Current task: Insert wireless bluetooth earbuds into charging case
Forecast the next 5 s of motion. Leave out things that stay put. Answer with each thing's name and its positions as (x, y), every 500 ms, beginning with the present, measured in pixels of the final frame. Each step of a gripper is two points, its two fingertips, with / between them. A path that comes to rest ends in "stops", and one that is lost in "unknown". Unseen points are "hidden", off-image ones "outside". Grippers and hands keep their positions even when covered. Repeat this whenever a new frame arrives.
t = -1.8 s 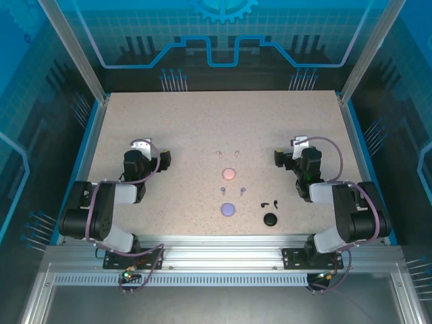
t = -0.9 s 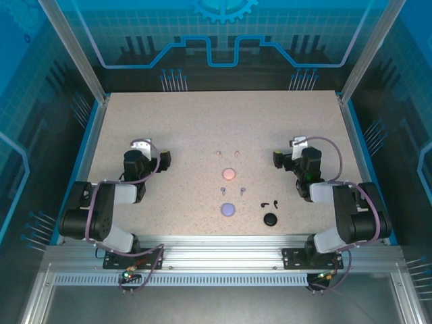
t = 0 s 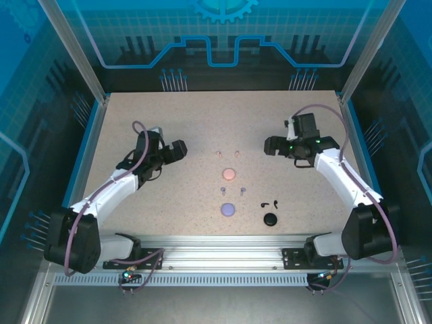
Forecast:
purple charging case: (228, 210) (228, 210) (228, 210) (228, 210) (228, 210) (228, 210) (229, 210) (218, 184) (206, 162) (197, 157) (194, 156)
robot's left gripper: (159, 153)/(180, 145) (168, 163)/(187, 152) (158, 158)/(177, 145) (157, 158)/(176, 145) (158, 159)/(176, 146) (158, 161)/(176, 148) (158, 162)/(176, 148) (160, 167)/(176, 153) (171, 169)/(184, 157) (179, 166)/(191, 158) (184, 161)/(192, 157)
robot's right gripper: (270, 146)/(291, 150) (236, 185)/(259, 185) (218, 206)/(241, 201) (220, 209)/(239, 206) (219, 210)/(237, 207) (220, 210)/(235, 208) (222, 210)/(234, 208) (211, 192)/(223, 191) (201, 158)/(211, 163) (191, 151)/(199, 159) (188, 153)/(195, 162)

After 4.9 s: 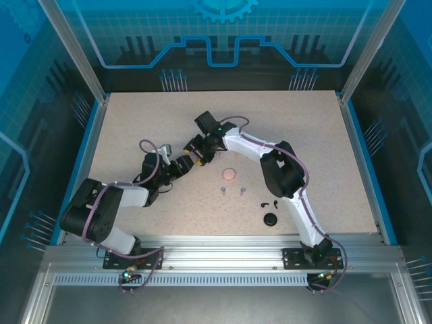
purple charging case: (194, 156) (195, 158) (195, 157) (195, 156) (195, 155) (199, 148) (207, 143) (211, 143) stops
robot's left gripper: (183, 162)/(192, 157) (187, 160)/(193, 156) (188, 161)/(194, 158) (189, 158)/(194, 155) (191, 157)/(193, 155) (195, 151)/(197, 150) (207, 143)/(209, 142) (210, 143)/(212, 143) stops
robot's right gripper: (187, 152)/(195, 161) (189, 155)/(197, 163) (187, 151)/(195, 160) (188, 152)/(195, 161) (188, 152)/(196, 161) (205, 127)/(217, 142) (223, 143)/(234, 149) (220, 144)/(229, 146) (218, 143)/(226, 146) (225, 143)/(233, 146) (220, 143)/(226, 145)

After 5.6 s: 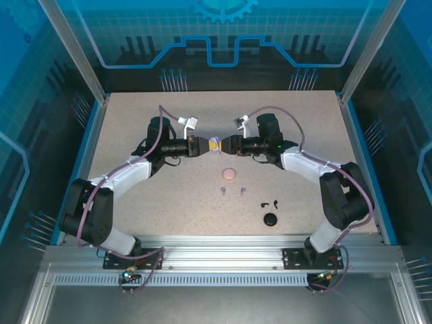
purple charging case: (214, 144) (215, 144) (218, 131) (223, 136) (220, 141) (217, 144) (215, 146) (213, 147) (206, 142) (190, 127) (177, 115)
robot's left gripper: (214, 144)/(215, 144) (214, 143)/(216, 143) (210, 136)/(219, 136) (203, 138)/(213, 139) (211, 150)/(217, 150) (213, 148)/(217, 149) (214, 146)/(217, 147) (214, 146)/(216, 146) (206, 146)/(208, 147) (185, 125)/(189, 126) (176, 117)/(180, 118)
robot's right gripper: (218, 145)/(223, 147) (219, 145)/(219, 145) (223, 133)/(223, 133) (230, 137)/(230, 137) (220, 143)/(220, 143) (219, 142)/(219, 142) (219, 142)/(219, 142) (218, 141)/(222, 139) (228, 141)/(238, 140) (220, 180)/(232, 180) (219, 189)/(229, 188)

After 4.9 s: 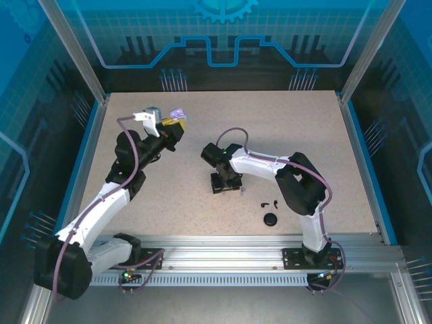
purple charging case: (178, 115) (177, 116) (177, 116) (176, 116) (187, 119) (198, 122) (207, 124) (208, 121) stops
purple earbud: (223, 191) (223, 191) (223, 191) (223, 191) hidden hidden hidden (210, 118) stops
robot's left gripper: (176, 117)/(180, 118) (175, 117)/(179, 118) (174, 117)/(178, 118) (175, 118)/(179, 118) (181, 122)/(185, 123) (194, 126)/(197, 129) (206, 124)/(210, 128) (206, 119)/(210, 123) stops
robot's right gripper: (219, 190)/(230, 189) (219, 189)/(228, 188) (221, 189)/(227, 188) (222, 189)/(224, 188) (225, 171)/(226, 171) (229, 119)/(232, 119) (217, 107)/(219, 106) (214, 111)/(216, 110) (212, 115)/(214, 114) stops

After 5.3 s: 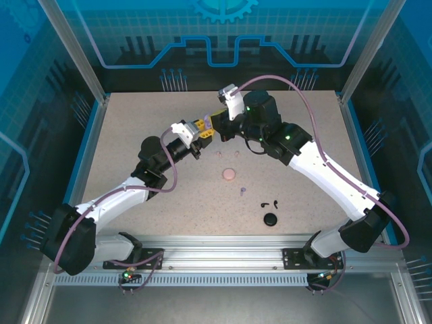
purple charging case: (210, 121) (210, 121) (211, 121) (210, 120) (207, 118) (204, 116) (201, 117) stops
purple earbud: (209, 119) (209, 120) (209, 120) (208, 119) (205, 117) (202, 116) (199, 117) stops
robot's left gripper: (209, 120)/(212, 124) (209, 121)/(213, 125) (209, 121)/(213, 125) (210, 122)/(214, 126) (208, 117)/(212, 121) (203, 116)/(207, 119) (199, 117)/(203, 120) stops
robot's right gripper: (212, 116)/(213, 115) (212, 117)/(213, 117) (214, 117)/(214, 116) (211, 122)/(215, 119) (226, 105)/(242, 104) (243, 159)/(259, 164) (236, 186)/(249, 191) (239, 189)/(248, 192) (241, 189)/(248, 191) (243, 189)/(245, 190) (245, 183)/(248, 183)

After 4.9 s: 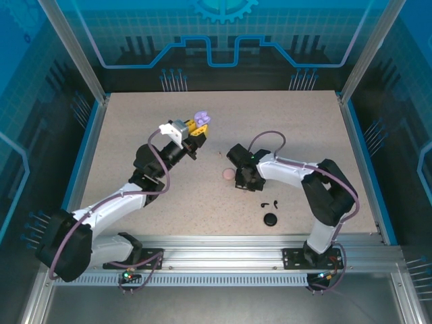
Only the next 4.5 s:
purple charging case: (202, 119) (203, 121) (210, 122) (215, 121) stops
purple earbud: (200, 119) (201, 121) (208, 122) (213, 120) stops
purple earbud: (244, 189) hidden hidden hidden (219, 120) (219, 121) stops
robot's left gripper: (200, 119)/(204, 122) (200, 121)/(204, 124) (207, 122)/(211, 126) (214, 120)/(218, 124) stops
robot's right gripper: (246, 185)/(248, 186) (244, 155)/(247, 155) (239, 102)/(242, 102) (223, 105)/(226, 105) (222, 113)/(224, 113) (223, 113)/(226, 112) (223, 114)/(225, 113) (222, 116)/(224, 115) (221, 119)/(224, 118) (220, 115)/(233, 112)

